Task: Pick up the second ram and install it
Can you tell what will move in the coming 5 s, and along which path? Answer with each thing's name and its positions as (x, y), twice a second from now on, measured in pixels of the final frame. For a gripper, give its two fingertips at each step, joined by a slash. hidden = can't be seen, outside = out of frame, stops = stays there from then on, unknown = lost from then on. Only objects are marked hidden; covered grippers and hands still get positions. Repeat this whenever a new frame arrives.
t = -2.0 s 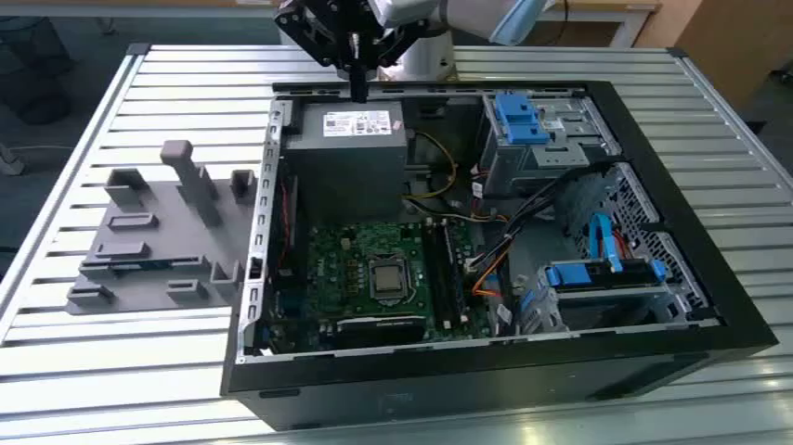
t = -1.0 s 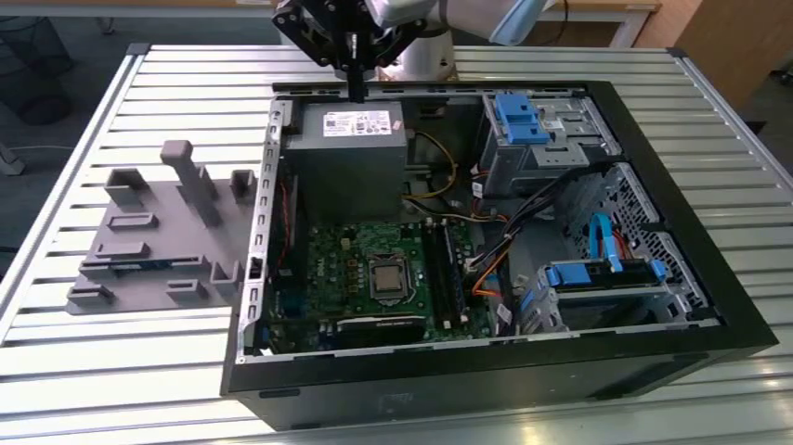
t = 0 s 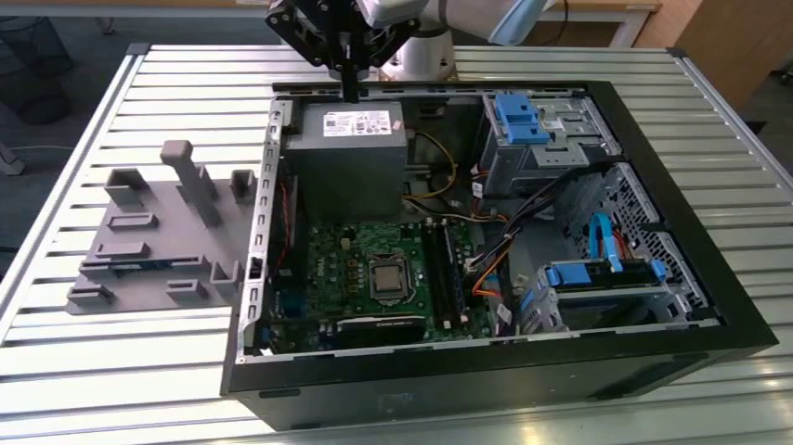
gripper: (355, 107)/(354, 107) (352, 107)/(351, 107) (349, 107)/(348, 107) (347, 107)/(346, 107) (345, 107)/(345, 107) (343, 107)/(343, 107) (342, 107)/(341, 107) stops

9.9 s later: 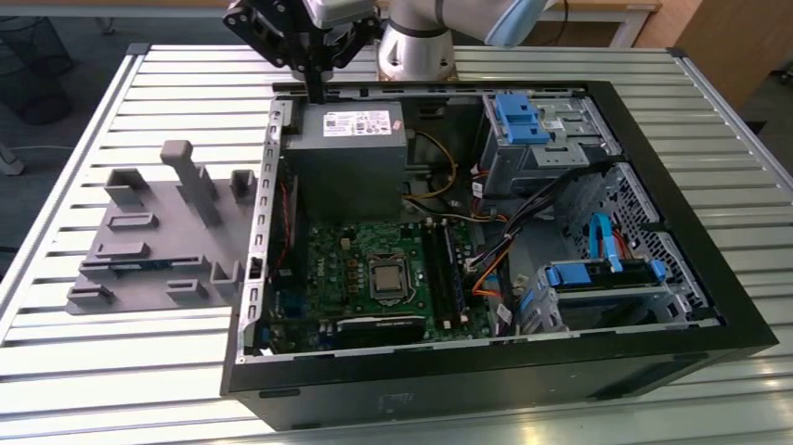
gripper: (322, 108)/(321, 108) (320, 108)/(319, 108) (317, 108)/(316, 108) (314, 108)/(313, 108) (312, 108)/(311, 108) (309, 108)/(309, 108) (307, 108)/(307, 108) (306, 108)/(305, 108) stops

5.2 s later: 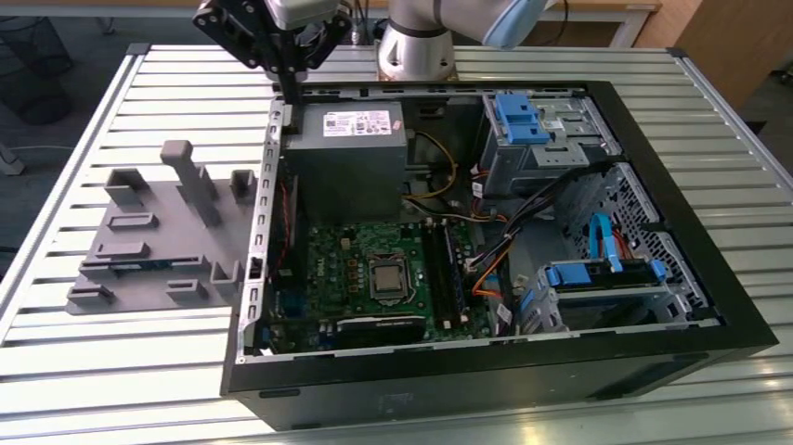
gripper: (299, 109)/(298, 109) (296, 109)/(296, 109) (293, 109)/(292, 109) (289, 109)/(289, 109) (283, 109)/(283, 109) (278, 109)/(278, 109) (277, 111)/(277, 111) (273, 111)/(272, 111) (265, 111)/(265, 111) (257, 111)/(257, 111) (250, 111)/(249, 111)

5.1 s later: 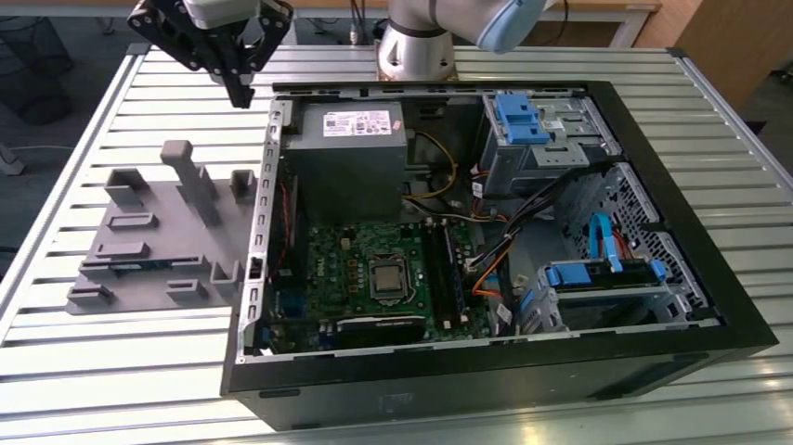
gripper: (249, 112)/(248, 112) (242, 112)/(241, 112) (236, 112)/(235, 112) (229, 112)/(229, 112) (224, 112)/(223, 112) (218, 112)/(217, 112) (212, 112)/(211, 112) (206, 112)/(205, 112) (201, 112)/(200, 112) (197, 112)/(196, 112) (192, 112)/(192, 112)

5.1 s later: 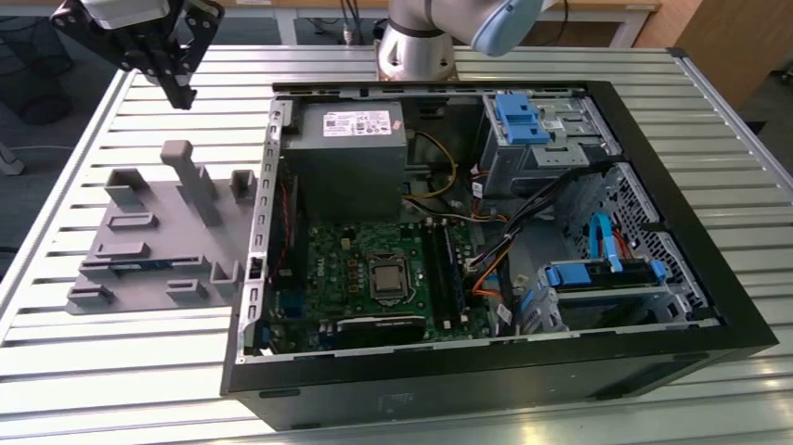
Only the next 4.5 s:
gripper: (191, 112)/(191, 112) (187, 112)/(186, 112) (182, 112)/(182, 112) (178, 112)/(177, 112) (172, 112)/(172, 112) (165, 112)/(165, 112) (158, 114)/(158, 114) (153, 116)/(152, 116) (146, 122)/(145, 122) (134, 128)/(134, 127)

